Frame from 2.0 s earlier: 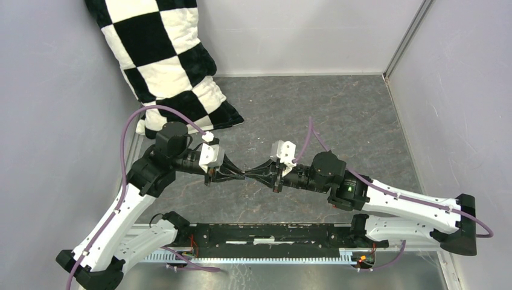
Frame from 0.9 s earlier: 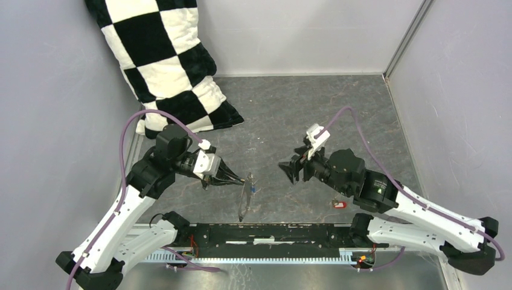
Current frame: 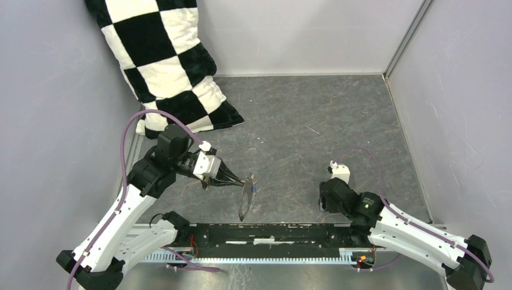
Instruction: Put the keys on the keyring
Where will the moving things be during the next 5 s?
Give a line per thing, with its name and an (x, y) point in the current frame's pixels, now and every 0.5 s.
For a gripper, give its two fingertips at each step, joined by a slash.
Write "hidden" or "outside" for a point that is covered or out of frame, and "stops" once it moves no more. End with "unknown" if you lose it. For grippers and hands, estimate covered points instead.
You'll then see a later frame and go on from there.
red-tagged key: hidden hidden hidden hidden hidden (272, 182) (267, 180) (258, 183) (254, 183) (250, 184) (250, 184)
robot's right gripper: (320, 202)/(332, 202) (323, 202)/(335, 202) (328, 207)/(337, 206) (326, 202)/(326, 202) (283, 189)/(283, 189) (271, 179)/(271, 179) (268, 176)/(268, 176) (259, 183)/(259, 183) (253, 182)/(253, 182) stops

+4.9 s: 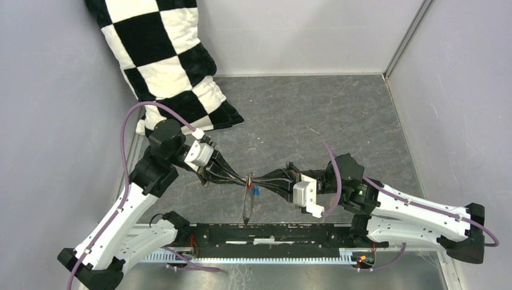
red-tagged key: (250, 184) (250, 186) (250, 187) (249, 188) (248, 189) (247, 188) (247, 186) (246, 183) (244, 182) (242, 186) (238, 188)
robot's right gripper: (251, 181)/(251, 181) (250, 183)/(250, 183) (248, 184)/(248, 184) (246, 185)/(246, 185) (244, 187)/(244, 187) (246, 185)/(246, 185) (245, 184)/(245, 184) (244, 184)/(244, 184) (241, 185)/(241, 185) (238, 186)/(238, 186) (233, 186)/(233, 185)

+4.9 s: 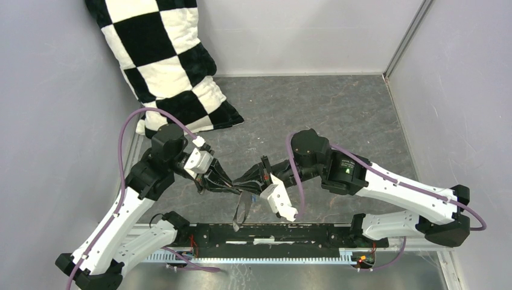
metal keyring holder: (242, 207) (242, 207) (242, 206) (242, 207) (241, 207) (240, 207) (241, 207) (241, 207) (246, 193) stops
blue-tagged key: (254, 199) (254, 198) (253, 197) (254, 198) (251, 199) (251, 199) (250, 199) (252, 199) (253, 185) (253, 180) (253, 179)
red-tagged key: (238, 188) (238, 188) hidden hidden (238, 187) (234, 187) (231, 181) (231, 180) (234, 168) (234, 164) (232, 163)
robot's left gripper: (242, 193)/(242, 193) (242, 192)/(242, 192) (242, 191)/(242, 191) (241, 192)/(241, 192) (240, 193)/(240, 193) (240, 194)/(240, 194) (239, 194)/(239, 194) (240, 194)/(240, 194) (246, 176)/(246, 176) stops
robot's right gripper: (233, 185)/(233, 185) (233, 184)/(231, 180) (233, 182)/(230, 174) (231, 183)/(226, 172) (233, 185)/(226, 171) (234, 187)/(223, 162) (235, 180)/(225, 149) (252, 155)/(255, 121) (251, 170)/(251, 147) (245, 174)/(244, 158) (241, 170)/(241, 165)

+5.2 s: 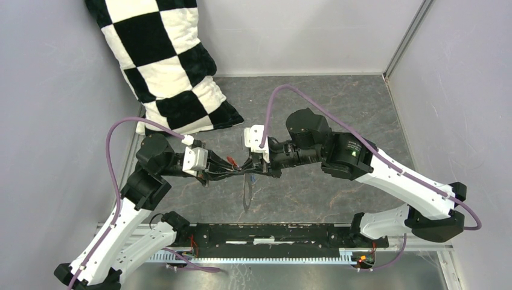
blue-tagged key: (253, 179) (249, 175) (252, 177) (253, 181) (244, 183) (247, 187) (258, 190) (248, 183) (243, 181) (245, 180) (252, 180)
red-tagged key: (232, 163) (235, 167) (242, 174) (240, 176) (238, 177) (238, 177) (236, 179) (238, 177) (239, 177) (240, 176) (239, 172)
robot's left gripper: (245, 172)/(245, 172) (243, 171)/(242, 181) (232, 169)/(232, 177) (239, 170)/(239, 180) (236, 173)/(236, 173) (236, 175)/(236, 175) (236, 179)/(236, 179) (235, 177)/(235, 180) (237, 158)/(239, 171) (240, 164)/(240, 170) (240, 168)/(240, 170)

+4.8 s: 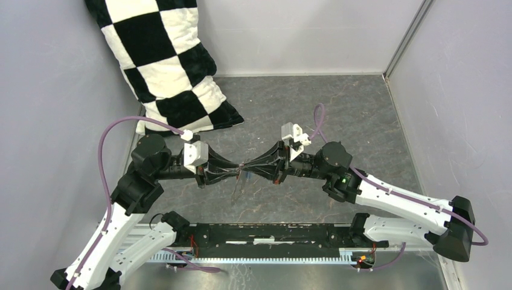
metal keyring holder: (239, 184) (240, 188) (242, 188) (242, 194) (239, 197) (238, 195) (239, 192) stops
blue-tagged key: (248, 175) (251, 182) (246, 180) (244, 186) (245, 186) (249, 189) (253, 183) (254, 182) (247, 182) (236, 182) (244, 180)
red-tagged key: (238, 174) (239, 173) (238, 176) (239, 181) stops
robot's left gripper: (240, 166)/(240, 172) (240, 167)/(240, 173) (241, 170)/(241, 170) (240, 176)/(240, 176) (239, 178)/(239, 178) (238, 178)/(238, 178) (238, 177)/(238, 177) (236, 175)/(236, 181) (236, 171)/(236, 179) (236, 174)/(236, 174) (236, 176)/(236, 176)
robot's right gripper: (242, 166)/(242, 166) (241, 167)/(241, 167) (241, 168)/(241, 168) (237, 168)/(238, 153) (241, 180)/(241, 168) (239, 176)/(239, 170) (237, 176)/(237, 174) (243, 173)/(243, 173) stops

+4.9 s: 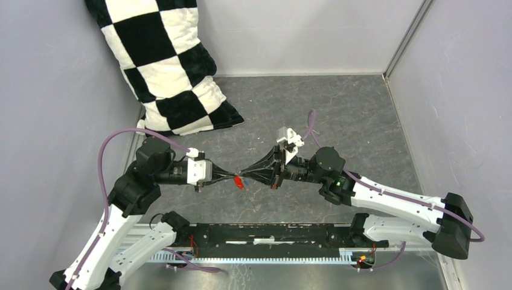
metal keyring holder: (242, 190) (243, 189) (245, 191) (248, 186) (250, 193) (246, 194) (245, 190) (247, 182) (245, 177) (243, 172) (248, 169)
blue-tagged key: (244, 180) (244, 181) (242, 186) (240, 182) (234, 185) (233, 184) (235, 182) (239, 178) (236, 176) (230, 177) (240, 178)
red-tagged key: (238, 182) (240, 183) (241, 186) (240, 181) (241, 182) (239, 185) (238, 182) (239, 175) (240, 171) (241, 169) (242, 167)
robot's left gripper: (236, 175)/(236, 175) (236, 178)/(236, 178) (237, 183)/(237, 184) (235, 183)/(235, 185) (239, 169)/(239, 172) (241, 173)/(241, 175) (240, 175)/(240, 175) (240, 166)/(240, 166) (241, 162)/(241, 162) stops
robot's right gripper: (241, 172)/(241, 172) (241, 170)/(241, 170) (239, 169)/(239, 169) (247, 166)/(247, 166) (245, 172)/(245, 172) (241, 175)/(241, 175) (240, 177)/(242, 170) (249, 182)/(260, 158) (249, 184)/(259, 166) (252, 174)/(252, 174) (255, 172)/(255, 172)

